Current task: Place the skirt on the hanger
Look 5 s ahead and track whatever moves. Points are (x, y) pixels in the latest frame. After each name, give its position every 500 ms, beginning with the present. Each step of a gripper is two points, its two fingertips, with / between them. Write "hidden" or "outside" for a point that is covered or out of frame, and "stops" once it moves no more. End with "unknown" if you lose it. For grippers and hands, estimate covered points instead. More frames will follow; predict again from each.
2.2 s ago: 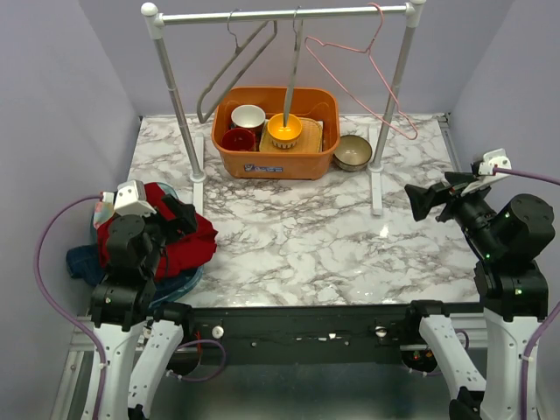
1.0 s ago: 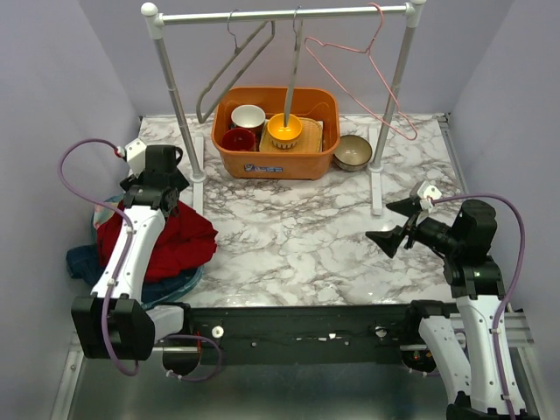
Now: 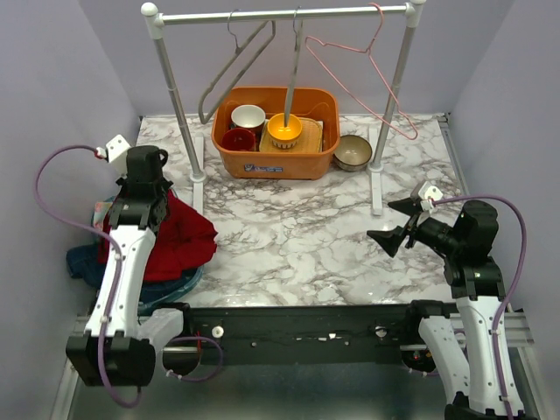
red skirt: (159, 235) (190, 215) (286, 243) (332, 284) (334, 284) (333, 284) stops
robot's left gripper: (153, 181)/(153, 181) (193, 146)/(193, 146) (297, 196)/(297, 196) (340, 252)/(344, 254) (306, 245)/(327, 257) (306, 241)/(331, 248) (287, 228)/(310, 227) (304, 221)/(326, 221) (340, 208)/(362, 217) (347, 214)/(358, 222) (322, 217)/(322, 217)
robot's right gripper: (369, 229)/(388, 204) (377, 223)/(397, 193) (381, 224)/(402, 192) (380, 233)/(400, 205) (373, 225)/(390, 205) (356, 234)/(366, 216) (360, 251)/(360, 251) (344, 295)/(343, 292) (348, 303)/(343, 291) (349, 304)/(344, 292) (360, 299)/(356, 288)

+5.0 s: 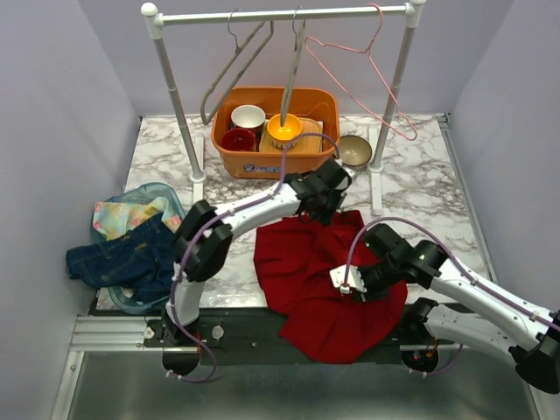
red skirt: (331, 283) (308, 273) (289, 264) (270, 255) (268, 254) (269, 254) (313, 224) (317, 243) stops
robot's left gripper: (330, 221)/(330, 221) (287, 198)/(287, 198) (268, 187)/(268, 187) (257, 221)/(257, 221) (251, 229)/(251, 229) (250, 225)/(250, 225) (268, 174)/(268, 174) (270, 267)/(270, 267) (256, 244)/(276, 244) (237, 226)/(263, 237) (233, 223)/(259, 234)
robot's right gripper: (358, 300)/(354, 289) (371, 256)/(371, 254) (345, 247)/(347, 221) (323, 249)/(314, 221) (311, 250)/(300, 230) (315, 233)/(315, 233) (376, 182)/(376, 182) (368, 278)/(367, 271) (372, 225)/(379, 199) (386, 111)/(415, 93) (373, 104)/(391, 95)

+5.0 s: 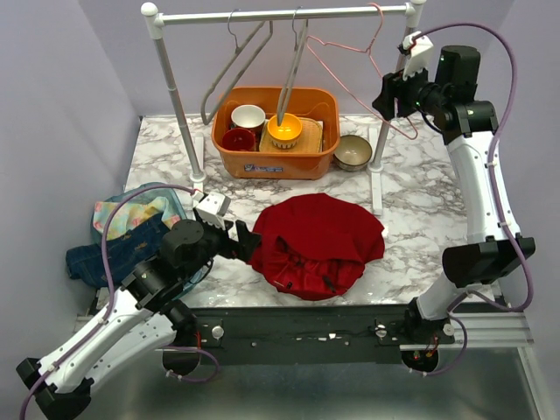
red skirt: (317, 245) (317, 245) (317, 245) (317, 245) (317, 245) (317, 245) (314, 244) (305, 246) (298, 246) (295, 246) (293, 245)
pink wire hanger: (361, 73) (361, 69) (372, 100) (386, 172) (355, 232) (347, 247) (347, 253) (331, 242) (322, 225) (318, 220) (314, 218)
robot's left gripper: (233, 223)/(259, 234) (231, 222)/(258, 232) (231, 222)/(258, 232) (249, 235)/(271, 243) (265, 262)/(271, 264) (267, 252)/(267, 252) (272, 240)/(272, 240) (299, 233)/(299, 233) (301, 228)/(301, 228) (283, 228)/(305, 242) (234, 195)/(252, 219)
robot's right gripper: (373, 103)/(393, 93) (376, 95)/(376, 95) (393, 105)/(393, 105) (409, 181)/(409, 181) (391, 242)/(391, 242) (386, 250)/(386, 250) (380, 256)/(380, 256) (355, 248)/(355, 248) (345, 234)/(345, 234) (340, 230)/(340, 230) (336, 228)/(336, 228)

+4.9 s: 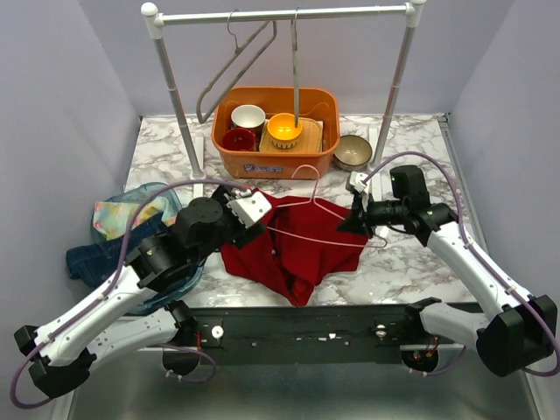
robot's left gripper: (236, 195)/(255, 219) (256, 188)/(262, 213) (275, 213)/(275, 226) (267, 213)/(271, 232) (252, 217)/(270, 233) (247, 234)/(274, 242) (248, 231)/(258, 234) (279, 229)/(279, 229) (331, 214)/(331, 214) (326, 222)/(333, 226) (271, 211)/(291, 237)

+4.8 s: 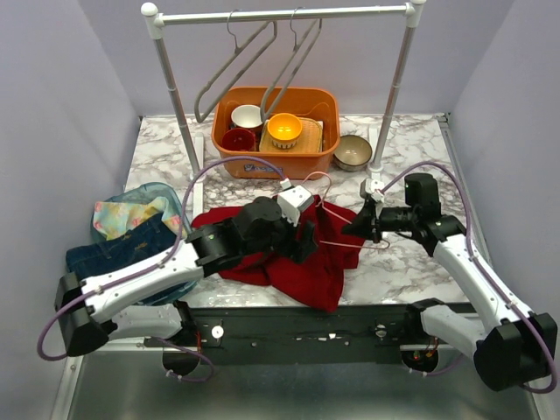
red skirt: (285, 249) (288, 250) (288, 253) (285, 254) (279, 255) (280, 254) (281, 253) (281, 250) (283, 246) (296, 242) (303, 242)
pink wire hanger: (319, 222) (317, 226) (315, 231) (313, 234) (295, 218) (288, 207) (289, 206) (293, 207) (301, 206) (316, 200) (322, 201)
robot's left gripper: (298, 230)/(317, 246) (259, 204)/(276, 232) (292, 219)/(295, 239) (295, 239)/(295, 239) (279, 233)/(279, 233) (282, 224)/(282, 224) (276, 218)/(276, 218) (277, 225)/(277, 225) (278, 218)/(278, 218) (290, 215)/(290, 215) (292, 207)/(292, 207)
robot's right gripper: (341, 229)/(341, 229) (339, 230)/(339, 230) (337, 236)/(337, 236) (336, 245)/(335, 232) (350, 231)/(364, 202) (337, 246)/(346, 231) (339, 235)/(339, 235) (360, 192)/(360, 192) (372, 180)/(372, 180) (384, 164)/(384, 164) (387, 217)/(387, 217)

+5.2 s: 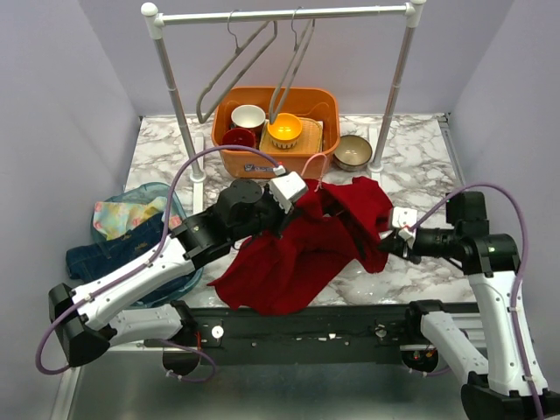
red skirt: (304, 243) (306, 248) (316, 261) (322, 266) (351, 250) (354, 246) (354, 245) (358, 246) (369, 233) (378, 150) (376, 109)
pink wire hanger: (321, 203) (334, 222) (336, 240) (338, 245) (354, 229) (354, 225) (355, 225) (358, 226) (372, 207) (392, 115) (382, 61)
robot's left gripper: (301, 210)/(301, 210) (319, 225)/(319, 225) (314, 242)/(314, 242) (311, 236)/(314, 249) (269, 198)/(293, 221) (252, 196)/(276, 208) (272, 199)/(272, 199) (260, 199)/(260, 199) (233, 182)/(253, 183) (222, 195)/(247, 210) (221, 209)/(246, 225)
robot's right gripper: (376, 246)/(376, 244) (383, 249)/(386, 219) (363, 255)/(357, 228) (354, 253)/(354, 253) (378, 237)/(378, 237) (380, 234)/(380, 234) (380, 235)/(380, 235) (383, 237)/(383, 237) (397, 224)/(397, 224) (411, 133)/(411, 133) (394, 83)/(395, 83)

